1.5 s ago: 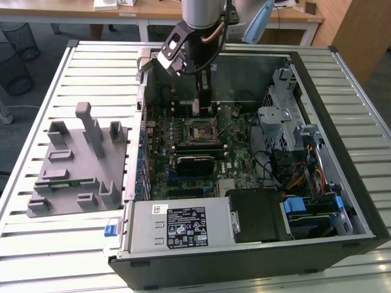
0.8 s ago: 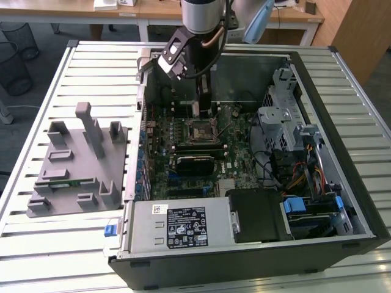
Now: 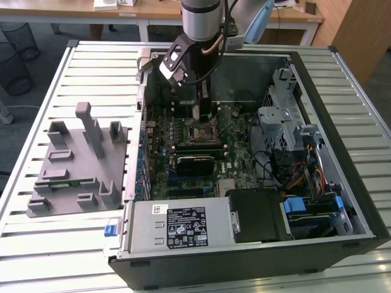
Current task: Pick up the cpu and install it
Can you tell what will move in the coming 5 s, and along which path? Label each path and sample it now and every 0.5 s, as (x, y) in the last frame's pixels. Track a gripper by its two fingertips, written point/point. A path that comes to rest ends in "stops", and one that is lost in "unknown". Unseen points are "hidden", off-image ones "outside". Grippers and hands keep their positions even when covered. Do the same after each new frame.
silver square CPU: (203, 114) (203, 115) (203, 117) (202, 119) (202, 120) (202, 122) (202, 123) (202, 124) stops
black robot gripper: (204, 121)/(203, 107) (204, 123)/(203, 109) (204, 125)/(203, 111) (204, 126)/(203, 112) (203, 128)/(203, 114) (203, 130)/(203, 116) (203, 131)/(203, 117) (203, 132)/(202, 118) stops

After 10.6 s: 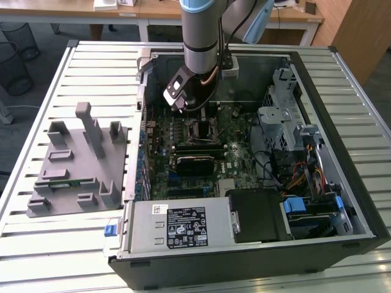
black robot gripper: (203, 137)/(203, 123) (204, 137)/(203, 123) (204, 137)/(203, 123) (204, 138)/(203, 123) (204, 138)/(203, 123) (204, 138)/(203, 123) (204, 138)/(203, 123) (204, 138)/(203, 122) (204, 136)/(203, 120) (204, 131)/(203, 119) (203, 128)/(203, 118)

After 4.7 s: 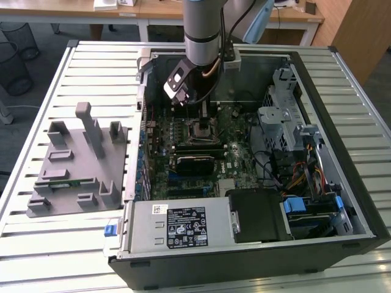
black robot gripper: (203, 129)/(203, 118) (203, 128)/(203, 118) (203, 126)/(203, 117) (204, 125)/(204, 116) (204, 124)/(204, 115) (204, 124)/(204, 114) (204, 122)/(204, 112) (204, 120)/(204, 110) (205, 118)/(205, 108) stops

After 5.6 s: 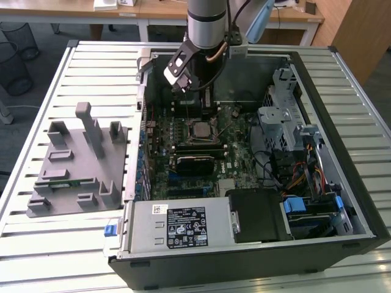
black robot gripper: (206, 119)/(206, 109) (208, 117)/(208, 107) (210, 112)/(210, 103) (210, 113)/(210, 103) (211, 113)/(211, 103) (212, 114)/(212, 104) (215, 113)/(215, 103) (219, 112)/(218, 102) (223, 112)/(222, 102) (224, 111)/(223, 101) (226, 111)/(225, 101)

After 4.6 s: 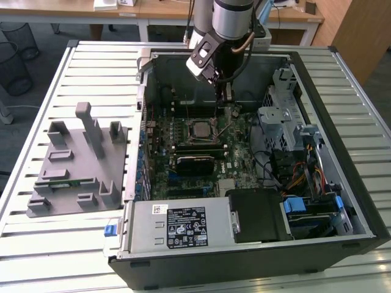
black robot gripper: (225, 111)/(224, 101) (226, 111)/(226, 101) (228, 110)/(227, 100) (230, 109)/(229, 99) (231, 109)/(231, 99) (233, 108)/(232, 98) (234, 108)/(234, 98) (236, 107)/(235, 98) (237, 107)/(236, 97) stops

